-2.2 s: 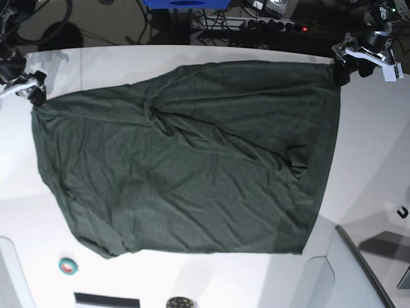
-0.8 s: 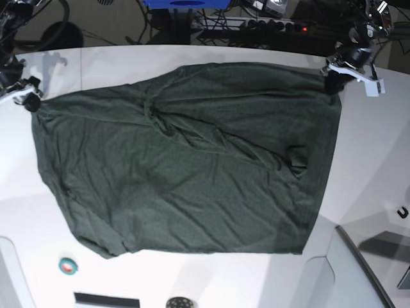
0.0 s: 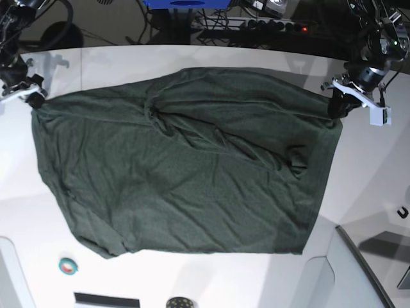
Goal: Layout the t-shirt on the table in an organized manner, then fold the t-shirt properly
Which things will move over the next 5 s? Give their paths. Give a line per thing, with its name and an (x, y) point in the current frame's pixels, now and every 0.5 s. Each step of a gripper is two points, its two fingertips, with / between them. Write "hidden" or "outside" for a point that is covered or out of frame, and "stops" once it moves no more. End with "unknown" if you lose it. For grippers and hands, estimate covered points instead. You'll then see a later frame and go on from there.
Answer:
robot's left gripper: (333, 115)/(332, 115) (333, 134)/(332, 134) (343, 134)/(342, 134) (343, 136)/(343, 136) (343, 136)/(342, 136) (343, 139)/(342, 139) (334, 155)/(333, 156) (337, 153)/(337, 153) (335, 151)/(334, 152) (336, 151)/(335, 151) (338, 153)/(337, 154)
robot's right gripper: (41, 111)/(35, 107) (42, 110)/(41, 109) (56, 107)/(43, 99) (66, 111)/(55, 103) (70, 108)/(62, 103) (71, 103)/(70, 103) (68, 119)/(68, 119) (61, 133)/(60, 132) (86, 99)/(74, 90) (89, 101)/(84, 97) (89, 110)/(88, 109)

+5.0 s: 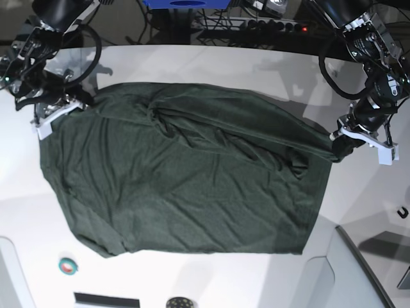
dark green t-shirt: (185, 171) (185, 175) (184, 178) (185, 172) (186, 170) (187, 169) (192, 167) (192, 166) (193, 165) stops
robot's left gripper: (338, 153)/(337, 154) (324, 158)/(323, 159) (324, 160)/(323, 161) (340, 138)/(340, 139) (348, 129)/(347, 130) (350, 129)/(349, 129) (357, 126)/(356, 126) (356, 127)/(355, 127) (356, 127)/(355, 127) (360, 120)/(359, 120) (358, 127)/(357, 127)
robot's right gripper: (89, 110)/(88, 109) (81, 130)/(80, 128) (78, 134)/(76, 132) (80, 104)/(71, 96) (126, 102)/(110, 106) (164, 82)/(149, 96) (172, 87)/(161, 100) (166, 89)/(164, 92) (174, 88)/(174, 89) (179, 89)/(179, 90) (189, 100)/(189, 100)

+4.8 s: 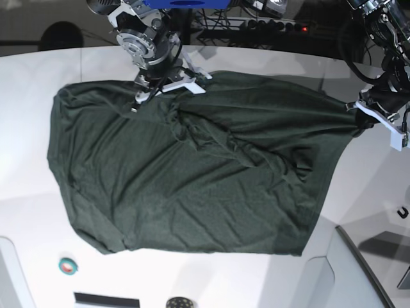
dark green t-shirt: (195, 164) (195, 167) (194, 167) (193, 167) (190, 167) (187, 167) (184, 166) (184, 166) (184, 166) (184, 166) (183, 169)
robot's left gripper: (361, 123)/(360, 123) (355, 139)/(354, 139) (354, 135)/(353, 135) (353, 130)/(352, 130) (345, 127)/(345, 127) (340, 121)/(339, 122) (339, 118)/(338, 118) (339, 117)/(338, 118) (339, 117)/(338, 118) (330, 123)/(329, 123) (323, 150)/(322, 151)
robot's right gripper: (180, 89)/(179, 89) (188, 116)/(188, 117) (156, 111)/(140, 128) (103, 123)/(102, 124) (81, 139)/(80, 139) (57, 140)/(56, 140) (21, 128)/(7, 116) (41, 112)/(29, 100) (46, 116)/(38, 107) (40, 119)/(39, 119) (37, 137)/(37, 136)

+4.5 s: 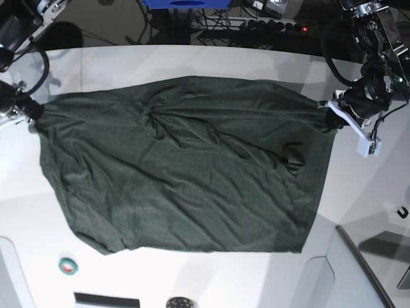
dark green t-shirt: (184, 166) (183, 169) (182, 172) stops
robot's left gripper: (330, 123)/(329, 123) (323, 150)/(322, 151) (329, 160)/(329, 161) (315, 168)/(314, 168) (306, 172)/(305, 172) (335, 172)/(311, 188) (392, 97)/(392, 97) (389, 87)/(389, 87) stops
robot's right gripper: (40, 119)/(39, 119) (37, 137)/(37, 136) (35, 141)/(35, 140) (38, 139)/(37, 138) (35, 137)/(29, 125) (74, 121)/(63, 122) (159, 102)/(143, 114) (189, 92)/(176, 106) (197, 82)/(185, 97) (199, 79)/(191, 90) (203, 79)/(196, 90)

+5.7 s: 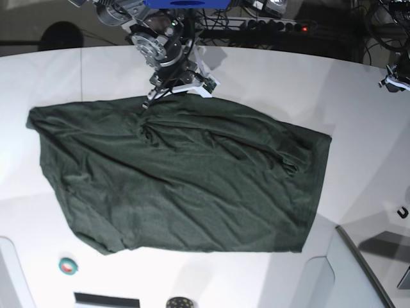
robot's left gripper: (389, 89)/(389, 89) (389, 89)/(389, 89) (389, 88)/(389, 88) (384, 81)/(384, 81) (384, 81)/(384, 81) (384, 81)/(384, 81) (384, 82)/(384, 82) (385, 86)/(385, 86) (384, 85)/(384, 85) (385, 95)/(385, 95) (385, 94)/(385, 94)
robot's right gripper: (194, 85)/(193, 86) (197, 80)/(189, 91) (201, 83)/(194, 95) (198, 90)/(197, 90) (188, 101)/(188, 101) (195, 116)/(194, 116) (191, 152)/(191, 152) (185, 163)/(184, 165) (157, 174)/(144, 186) (108, 105)/(95, 114) (107, 101)/(94, 110)

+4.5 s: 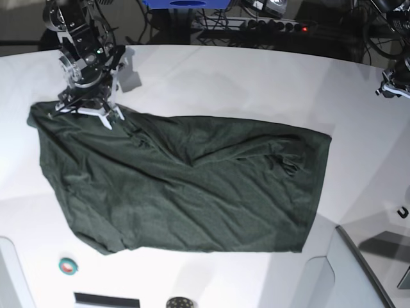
dark green t-shirt: (179, 178) (179, 178) (180, 179) (181, 180) (182, 181) (183, 182) (183, 181) (185, 178) (186, 175) stops
robot's left gripper: (385, 94)/(385, 94) (385, 94)/(385, 94) (385, 93)/(385, 94) (385, 94)/(385, 94) (385, 93)/(385, 93) (329, 131)/(329, 131) (316, 141)/(316, 141) (327, 137)/(327, 137) (330, 130)/(330, 130) stops
robot's right gripper: (109, 106)/(95, 116) (107, 99)/(94, 108) (98, 111)/(98, 112) (113, 144)/(113, 145) (108, 137)/(97, 150) (45, 120)/(32, 116) (65, 115)/(54, 109) (60, 113)/(50, 107) (43, 113)/(30, 105) (51, 110)/(39, 102) (52, 108)/(50, 107)

